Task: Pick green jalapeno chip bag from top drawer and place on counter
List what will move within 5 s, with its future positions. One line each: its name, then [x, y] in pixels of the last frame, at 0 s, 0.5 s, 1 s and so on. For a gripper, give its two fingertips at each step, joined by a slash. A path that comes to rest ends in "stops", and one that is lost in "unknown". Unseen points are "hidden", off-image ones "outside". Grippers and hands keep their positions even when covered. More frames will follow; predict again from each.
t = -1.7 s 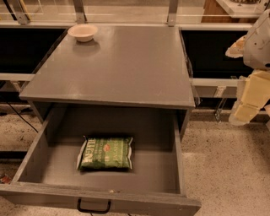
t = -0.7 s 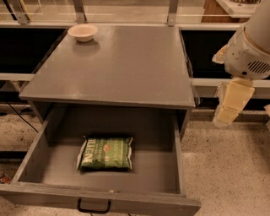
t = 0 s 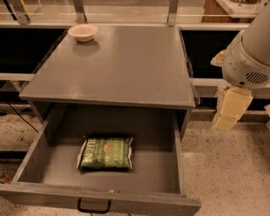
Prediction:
robot gripper: [219, 129]/[211, 63] [214, 130]/[206, 64] [206, 132]/[196, 68] [199, 134]/[188, 72] [189, 139]/[178, 79] [179, 147]/[167, 89] [174, 155]/[160, 96] [170, 158]/[156, 101] [163, 158]/[152, 104] [156, 159]/[145, 108] [149, 162]/[142, 113]

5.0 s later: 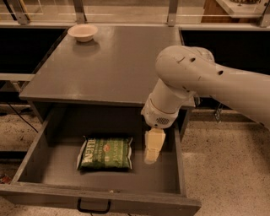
robot gripper: [149, 162]/[142, 113] [147, 163]/[141, 114] [144, 165]/[137, 117] [140, 170]/[132, 121] [135, 177]/[125, 126] [130, 174]/[121, 126] [123, 174]/[117, 128] [119, 175]/[116, 129] [119, 175]/[116, 129] [113, 171]/[112, 127] [110, 172]/[110, 128]

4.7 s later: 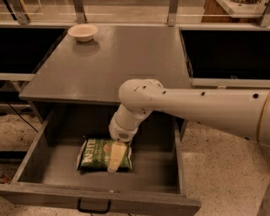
green jalapeno chip bag: [105, 153] [105, 153] [105, 153] [105, 153] [105, 153] [104, 159] [103, 160] [103, 160] [102, 159] [104, 151] [105, 144]
robot gripper: [111, 170]/[111, 127] [110, 173]/[110, 129] [109, 175]/[109, 131] [107, 176]/[107, 134] [107, 177]/[107, 135] [106, 170]/[106, 147] [105, 165]/[105, 153] [105, 164]/[105, 153] [104, 162]/[103, 152] [106, 155]/[105, 146] [108, 148]/[107, 139]

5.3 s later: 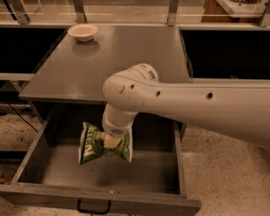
green jalapeno chip bag: [105, 142] [115, 129] [121, 117] [122, 108] [118, 100] [111, 89] [117, 84] [125, 77] [130, 73] [127, 74] [125, 75]
robot gripper: [108, 146]/[107, 138] [118, 134]/[116, 126] [123, 124]/[122, 116] [125, 115]/[123, 107] [120, 107]/[119, 99] [111, 95]/[111, 87] [116, 89]/[116, 82] [123, 82]/[123, 75] [128, 77]/[129, 70] [126, 78]/[127, 71] [124, 79]/[124, 72]

